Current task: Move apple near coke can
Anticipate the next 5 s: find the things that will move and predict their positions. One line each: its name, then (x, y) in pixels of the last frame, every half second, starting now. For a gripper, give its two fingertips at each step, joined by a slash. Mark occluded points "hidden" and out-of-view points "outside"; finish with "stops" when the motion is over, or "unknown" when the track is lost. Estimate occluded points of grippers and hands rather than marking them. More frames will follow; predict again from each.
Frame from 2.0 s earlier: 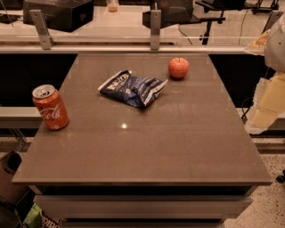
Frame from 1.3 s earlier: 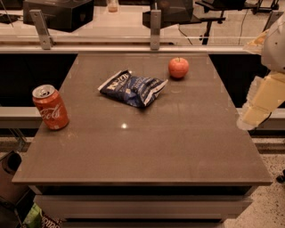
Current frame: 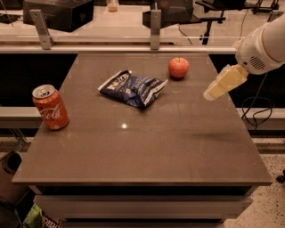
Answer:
robot gripper: (207, 97)/(234, 45) (196, 88)/(228, 46) (186, 81)/(220, 49) (178, 79)/(212, 51) (177, 79)/(210, 51) (175, 77)/(207, 53) (173, 76)/(204, 54) (170, 75)/(197, 56) (166, 75)/(190, 57) (163, 74)/(183, 59) (163, 73)/(177, 60)

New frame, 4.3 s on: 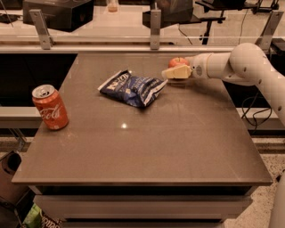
red apple: (179, 68) (177, 67) (175, 67) (173, 66) (177, 63) (183, 59) (190, 57) (192, 57) (189, 59) (183, 63) (174, 67)
robot gripper: (163, 74)/(185, 58) (163, 73)/(179, 60) (162, 72)/(173, 61) (162, 72)/(169, 62) (165, 69)/(173, 59) (171, 65)/(179, 55) (177, 63)/(186, 53) (178, 65)/(188, 52) (174, 69)/(185, 54) (168, 73)/(179, 57) (158, 78)/(171, 60)

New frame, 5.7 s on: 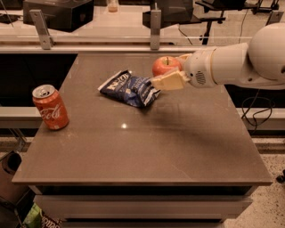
red apple: (167, 70) (156, 74) (145, 78) (133, 82) (119, 90) (106, 99) (95, 111) (86, 119) (83, 124) (80, 128) (79, 128)
robot gripper: (151, 82)/(164, 63) (141, 86)/(153, 67) (131, 90)/(142, 71) (119, 95)/(131, 75) (105, 102)/(117, 82) (92, 112)/(104, 91) (81, 125)/(93, 103) (72, 134)/(84, 110) (69, 140)/(81, 115) (67, 144)/(79, 118) (65, 145)/(78, 117)

